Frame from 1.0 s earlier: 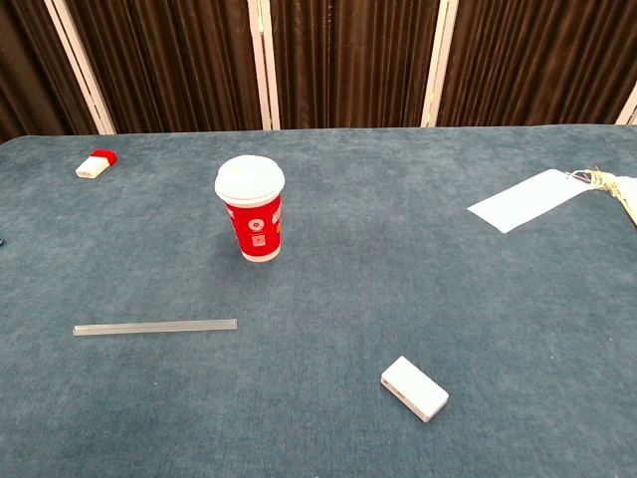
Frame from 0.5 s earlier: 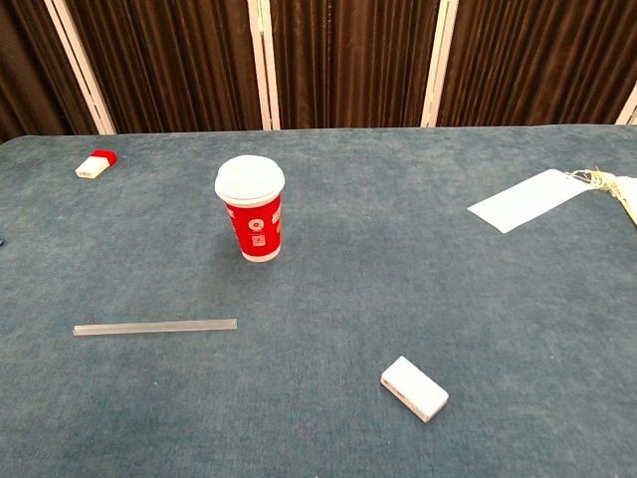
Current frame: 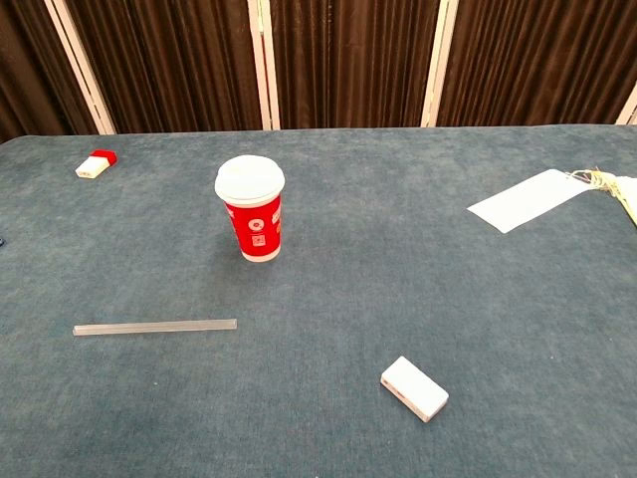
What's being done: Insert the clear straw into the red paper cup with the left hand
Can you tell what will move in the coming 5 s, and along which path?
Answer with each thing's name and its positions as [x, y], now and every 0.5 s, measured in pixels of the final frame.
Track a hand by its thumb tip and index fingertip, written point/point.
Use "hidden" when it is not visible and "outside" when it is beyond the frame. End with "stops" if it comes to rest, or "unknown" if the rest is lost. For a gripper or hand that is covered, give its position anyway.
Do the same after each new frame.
clear straw: [155, 327] [155, 327] [155, 327] [155, 327] [155, 327] [155, 328] [166, 281] [205, 111] [233, 65] [251, 68] [258, 78]
left robot hand: outside outside [66, 290]/[77, 262] [127, 321]/[135, 296] [147, 334]/[154, 312] [152, 335]/[156, 321] [161, 289]/[163, 273] [199, 131]/[195, 113] [239, 75]/[234, 61] [255, 83]/[250, 69] [260, 96]/[254, 83]

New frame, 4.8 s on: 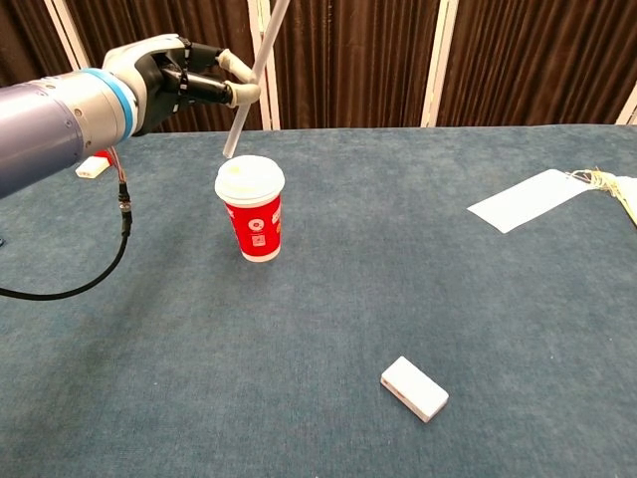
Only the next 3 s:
clear straw: [257, 75] [261, 84] [258, 90] [251, 110] [233, 174] [236, 184] [236, 184]
left robot hand: [259, 93]/[253, 80] [263, 102]/[257, 89] [260, 108]/[255, 95] [256, 119]/[251, 102] [245, 136]/[240, 100] [188, 130]/[189, 76] [45, 160]/[69, 69]

